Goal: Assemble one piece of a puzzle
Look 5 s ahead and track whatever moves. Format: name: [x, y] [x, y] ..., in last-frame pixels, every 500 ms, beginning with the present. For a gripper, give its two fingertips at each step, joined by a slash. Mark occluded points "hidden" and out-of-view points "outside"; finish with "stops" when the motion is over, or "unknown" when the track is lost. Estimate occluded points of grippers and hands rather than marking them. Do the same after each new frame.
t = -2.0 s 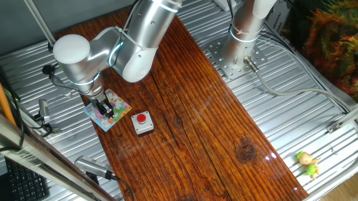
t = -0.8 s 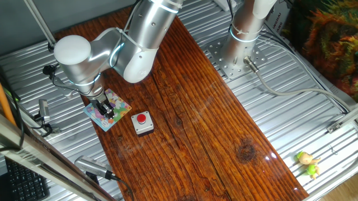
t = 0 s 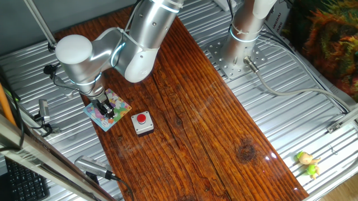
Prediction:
gripper: [110, 117]/[104, 111] [110, 117]/[104, 111] [110, 118]/[104, 111] [110, 118]/[104, 111] [110, 118]/[104, 111] [110, 118]/[103, 111] [111, 118]/[103, 110] [110, 116]/[101, 107] [107, 114]/[103, 109] [105, 112]/[105, 112] [105, 112]/[105, 112]

